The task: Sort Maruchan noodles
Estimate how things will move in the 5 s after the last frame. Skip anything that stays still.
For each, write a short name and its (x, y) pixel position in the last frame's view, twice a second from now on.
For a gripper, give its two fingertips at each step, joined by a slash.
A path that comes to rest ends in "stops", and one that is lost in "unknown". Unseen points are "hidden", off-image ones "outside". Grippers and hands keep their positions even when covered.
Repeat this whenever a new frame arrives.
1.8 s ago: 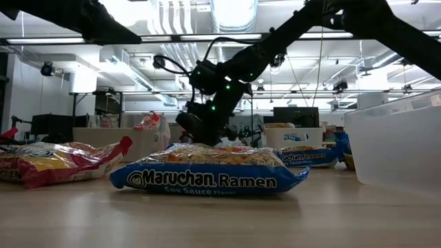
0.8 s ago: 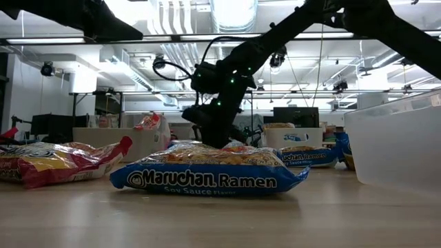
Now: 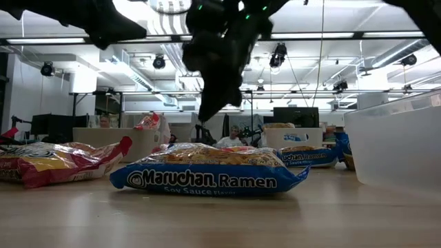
orange-red ramen packet: (185, 154) (185, 154) (185, 154) (185, 154) (185, 154) (185, 154) (187, 154) (191, 150) (193, 126) (174, 72) (127, 98)
robot's left gripper: (146, 37)/(146, 35) (158, 71)/(159, 68) (178, 82)/(179, 79) (190, 100)/(198, 95) (187, 125)/(196, 124) (183, 134)/(192, 135) (183, 149)/(191, 151) (186, 148)/(189, 149) (194, 113)/(194, 113) (164, 54)/(164, 54) (128, 92)/(128, 92)
robot's right gripper: (204, 118)/(204, 118) (226, 74)/(226, 74) (260, 44)/(260, 45) (273, 40)/(272, 41) stops

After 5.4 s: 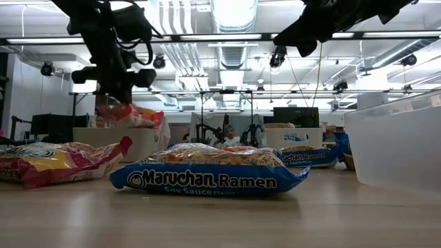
orange-red ramen packet: (129, 117) (124, 127) (124, 134) (132, 136) (132, 136) (132, 136) (132, 136) (133, 126) (137, 126) (141, 132) (141, 133)
orange-red ramen packet: (148, 132) (150, 134) (150, 134) (154, 134) (154, 134) (154, 134) (154, 134) (158, 135) stops
white plastic bin: (118, 145) (118, 145) (118, 145) (125, 145) (125, 145) (125, 145) (125, 145) (129, 145) stops
robot's left gripper: (127, 104)/(128, 104) (122, 108)/(127, 109) (107, 128)/(109, 129) (132, 116)/(132, 116) (132, 110)/(140, 108) (131, 126)/(148, 126) (129, 136)/(139, 137) (136, 120)/(136, 120) (138, 117)/(138, 117) (141, 123)/(144, 122) (139, 114)/(150, 111)

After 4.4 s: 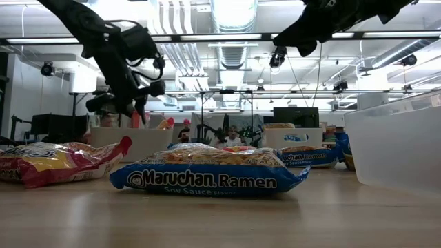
blue soy sauce ramen packet: (303, 157) (303, 157) (303, 157) (294, 157) (280, 157) (265, 158) (258, 157) (256, 157) (254, 157) (249, 152) (243, 146)
robot's left gripper: (142, 123)/(143, 123) (139, 118)/(149, 116) (151, 88)/(159, 84) (184, 66)/(185, 64) (192, 77)/(193, 77) (204, 87)/(207, 88) (217, 130)/(219, 131) (225, 143)/(225, 143) (224, 155)/(225, 155) stops
robot's right gripper: (274, 41)/(274, 41) (274, 41)/(274, 41) (272, 35)/(272, 36) (299, 109)/(300, 110) (309, 155)/(310, 155) (283, 140)/(284, 141) (301, 125)/(303, 127) (292, 135)/(307, 146) (277, 150)/(297, 162) (248, 145)/(262, 160) (248, 138)/(248, 138)

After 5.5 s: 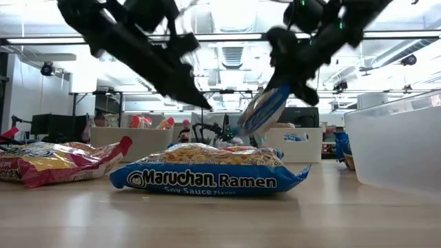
blue soy sauce ramen packet: (263, 112) (278, 105) (290, 107) (290, 118) (287, 122) (287, 127) (288, 130) (288, 133) stops
robot's left gripper: (210, 106)/(210, 106) (190, 51)/(190, 51) (181, 49)/(181, 49) (181, 50)/(181, 50) (182, 51)/(182, 51) (182, 52)/(182, 52) (182, 52)/(182, 52) (181, 52)/(181, 52) (180, 55)/(180, 55) (179, 58)/(179, 58) (179, 60)/(179, 60)
robot's right gripper: (263, 98)/(263, 99) (281, 70)/(281, 70) (291, 105)/(290, 105) (291, 113)/(291, 113) (283, 116)/(283, 116) (284, 120)/(283, 120) (279, 117)/(274, 114) (263, 79)/(263, 79) (260, 62)/(260, 62) (256, 102)/(256, 102) (265, 99)/(265, 99)

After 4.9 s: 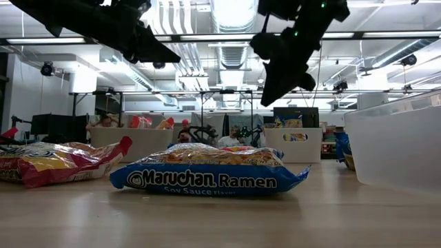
dark red roast beef ramen packet: (55, 163) (55, 163) (55, 163) (55, 163) (55, 163) (77, 155) (99, 147) (177, 102) (198, 92) (209, 87) (220, 82)
robot's left gripper: (179, 60)/(179, 60) (177, 62)/(177, 62) (167, 66)/(165, 58) (127, 102)/(121, 93) (118, 146)/(100, 139) (110, 169)/(98, 168) (141, 138)/(141, 138) (188, 74)/(188, 74) (204, 64)/(204, 64) (225, 58)/(225, 58) (228, 52)/(228, 51)
robot's right gripper: (263, 105)/(263, 105) (280, 97)/(280, 97) (265, 84)/(265, 84) (267, 86)/(267, 86) (267, 86)/(267, 86) (266, 85)/(266, 85) (259, 75)/(259, 77) (249, 60)/(254, 74) (243, 43)/(248, 60) (233, 60)/(240, 72) (223, 63)/(230, 71)

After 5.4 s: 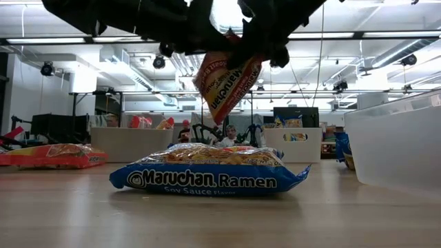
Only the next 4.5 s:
dark red roast beef ramen packet: (228, 78) (250, 57) (344, 40) (401, 48) (405, 68) (404, 94) (400, 100) (396, 101) stops
translucent white plastic bin: (403, 143) (403, 143) (403, 143) (401, 144) (398, 145) (397, 145) stops
robot's left gripper: (229, 46)/(231, 45) (203, 28)/(208, 28) (187, 38)/(190, 40) (187, 39)/(190, 41) (187, 39)/(190, 41) (187, 39)/(190, 40) (188, 38)/(191, 39) (188, 37)/(191, 39) (192, 35)/(192, 34) (173, 48)/(162, 36)
robot's right gripper: (230, 68)/(230, 68) (246, 52)/(246, 53) (316, 23)/(317, 23) (435, 17)/(436, 18) (412, 38)/(413, 38) (407, 80)/(408, 80) (370, 77)/(402, 86) (348, 52)/(386, 69) (335, 33)/(355, 48) (282, 50)/(289, 65)

